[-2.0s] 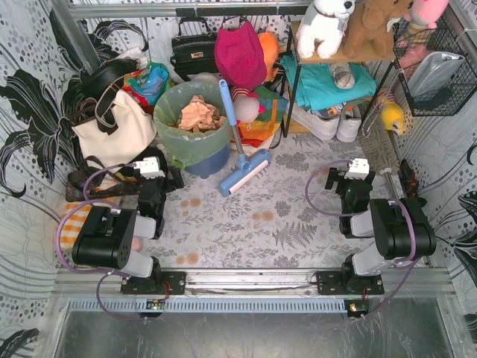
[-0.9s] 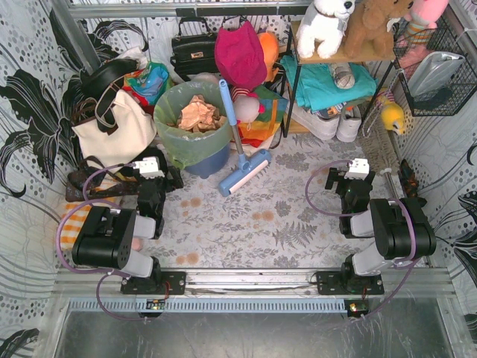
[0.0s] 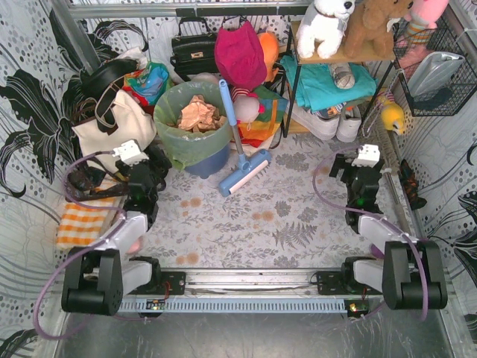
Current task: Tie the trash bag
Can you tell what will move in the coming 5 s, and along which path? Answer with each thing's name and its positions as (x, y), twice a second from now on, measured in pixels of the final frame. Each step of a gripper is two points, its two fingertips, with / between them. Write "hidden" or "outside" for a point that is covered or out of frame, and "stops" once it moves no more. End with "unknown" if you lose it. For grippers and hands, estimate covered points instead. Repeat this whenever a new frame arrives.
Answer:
blue sponge mop: (241, 151) (241, 151) (241, 151) (241, 151) (241, 151) (249, 149) (281, 140) (314, 131) (336, 124) (343, 122) (343, 119)
robot's left gripper: (136, 158)/(160, 149) (122, 144)/(146, 129) (121, 144)/(148, 132) (122, 146)/(149, 136) stops
robot's right gripper: (337, 158)/(363, 161) (313, 146)/(336, 142) (262, 151)/(279, 138) (241, 146)/(254, 133) (235, 144)/(245, 135) (235, 142)/(238, 139) (257, 137)/(259, 135) (317, 125)/(320, 124) (342, 118)/(346, 118) (345, 118)/(348, 117) (340, 115)/(355, 113)

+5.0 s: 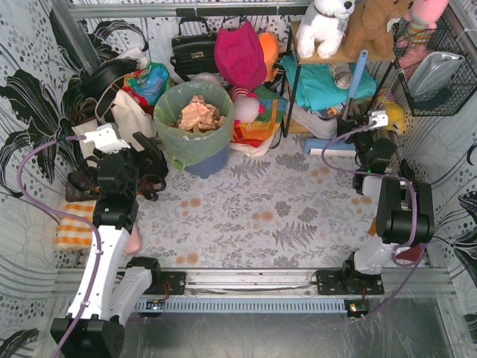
blue trash bin: (195, 131) (195, 131) (195, 131) (195, 131) (195, 131) (195, 131) (197, 132) (215, 152) (234, 172) (252, 191) (259, 199)
green trash bag with crumpled paper: (194, 124) (194, 124) (194, 124) (194, 124) (194, 124) (194, 124) (195, 125) (214, 146) (233, 167) (252, 188) (258, 195)
robot's left gripper: (125, 145)/(152, 137) (122, 148)/(149, 137) (123, 130)/(148, 117) (143, 133)/(160, 123) (149, 121)/(158, 116) (152, 119)/(157, 116) (156, 118)/(156, 118) (159, 121)/(159, 121) (186, 141)/(186, 141) (214, 179)/(214, 179) (220, 180)/(221, 180)
robot's right gripper: (340, 115)/(356, 113) (349, 108)/(368, 108) (295, 90)/(307, 92) (242, 90)/(251, 92) (223, 91)/(231, 93) (223, 95)/(228, 96) (226, 95)/(226, 95) (229, 101)/(229, 101) (259, 142)/(260, 142) (289, 184)/(289, 184) (296, 197)/(296, 197)

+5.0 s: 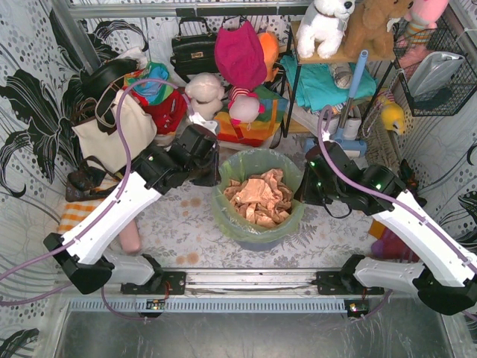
blue trash bin: (259, 200) (261, 199) (268, 196) (269, 195) (269, 195) (269, 195) (269, 195) (262, 195) (246, 194) (241, 194) (241, 194)
green trash bag with crumpled paper: (259, 195) (261, 194) (269, 191) (270, 190) (270, 190) (270, 190) (270, 191) (262, 191) (245, 190) (241, 189) (240, 189)
robot's left gripper: (220, 180)/(221, 180) (217, 168)/(225, 169) (206, 163)/(215, 162) (203, 207)/(212, 204) (220, 219)/(230, 215) (226, 222)/(235, 219) (226, 221)/(228, 221) (216, 211)/(216, 211) (205, 197)/(205, 197) stops
robot's right gripper: (296, 197)/(296, 197) (286, 190)/(302, 191) (308, 166)/(328, 168) (330, 172)/(348, 178) (321, 180)/(338, 186) (318, 182)/(334, 187) (314, 195)/(328, 200) (294, 203)/(304, 206) (282, 205)/(291, 208) (279, 210)/(288, 214) (279, 208)/(285, 209)

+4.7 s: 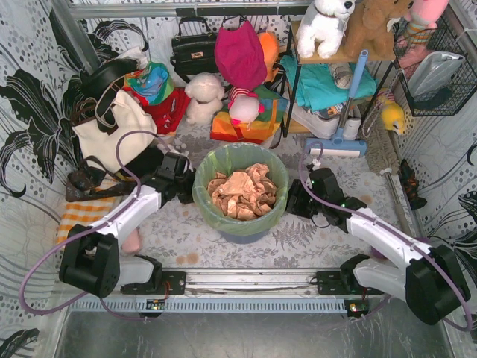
robot's right gripper: (277, 207)/(286, 210) (286, 209)/(287, 209) (278, 202)/(282, 203) (272, 201)/(277, 203) (274, 206)/(274, 206) (290, 209)/(290, 209) (284, 206)/(290, 208) (272, 205)/(280, 208) (282, 212)/(283, 212) (285, 208)/(291, 210) (281, 208)/(286, 209)

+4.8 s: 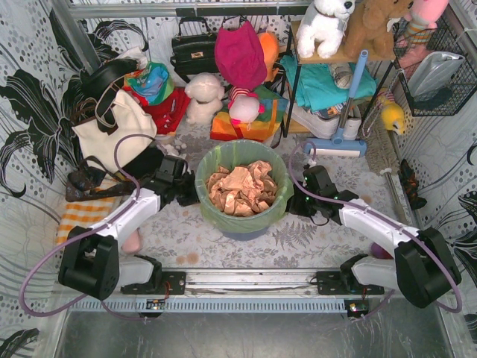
blue trash bin: (243, 191) (243, 191) (243, 191) (243, 193) (242, 198) (242, 198) (242, 193) (242, 185) (239, 175) stops
green trash bag with crumpled paper: (244, 186) (244, 186) (244, 186) (243, 188) (242, 193) (241, 188) (240, 182) (241, 172) (238, 164) stops
robot's left gripper: (205, 200)/(205, 200) (205, 203)/(205, 203) (205, 205)/(205, 205) (202, 202)/(202, 202) (191, 192)/(191, 192) (185, 181)/(185, 181) (193, 169)/(193, 169) (204, 158)/(204, 158) (205, 147)/(205, 147) (208, 152)/(208, 152) (204, 165)/(204, 165)
robot's right gripper: (283, 209)/(289, 211) (279, 209)/(284, 211) (280, 212)/(281, 213) (288, 207)/(288, 207) (295, 196)/(295, 196) (294, 173)/(294, 173) (287, 165)/(287, 165) (275, 155)/(275, 155) (274, 150)/(274, 150) (276, 150)/(276, 150) (293, 170)/(293, 170)

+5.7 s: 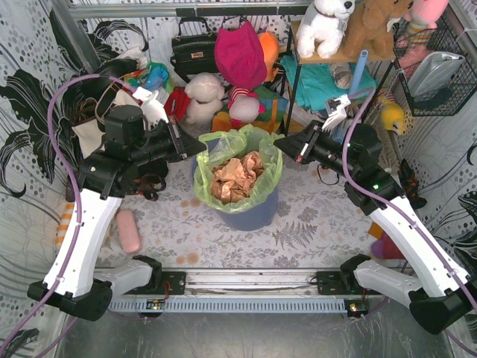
blue trash bin: (236, 181) (236, 183) (236, 185) (247, 190) (266, 195) (274, 196) (274, 196) (274, 196) (274, 196) (272, 197) (269, 198)
green trash bag with crumpled paper: (238, 169) (239, 166) (241, 163) (252, 168) (267, 180) (269, 181) (270, 173) (274, 171) (274, 171) (273, 172) (271, 174)
robot's left gripper: (205, 146)/(205, 146) (216, 140)/(216, 140) (223, 123)/(223, 123) (222, 123)/(222, 123) (233, 139)/(233, 139) (225, 139)/(225, 139) (226, 116)/(226, 116) (216, 114)/(223, 120) (211, 143)/(221, 143) (222, 170)/(230, 171) (226, 175)/(227, 175)
robot's right gripper: (275, 141)/(275, 141) (281, 145)/(281, 145) (282, 133)/(282, 133) (294, 144)/(294, 144) (296, 154)/(296, 154) (266, 137)/(266, 137) (302, 119)/(302, 119) (315, 139)/(327, 137) (340, 157)/(354, 161) (311, 185)/(319, 188) (306, 181)/(307, 181)

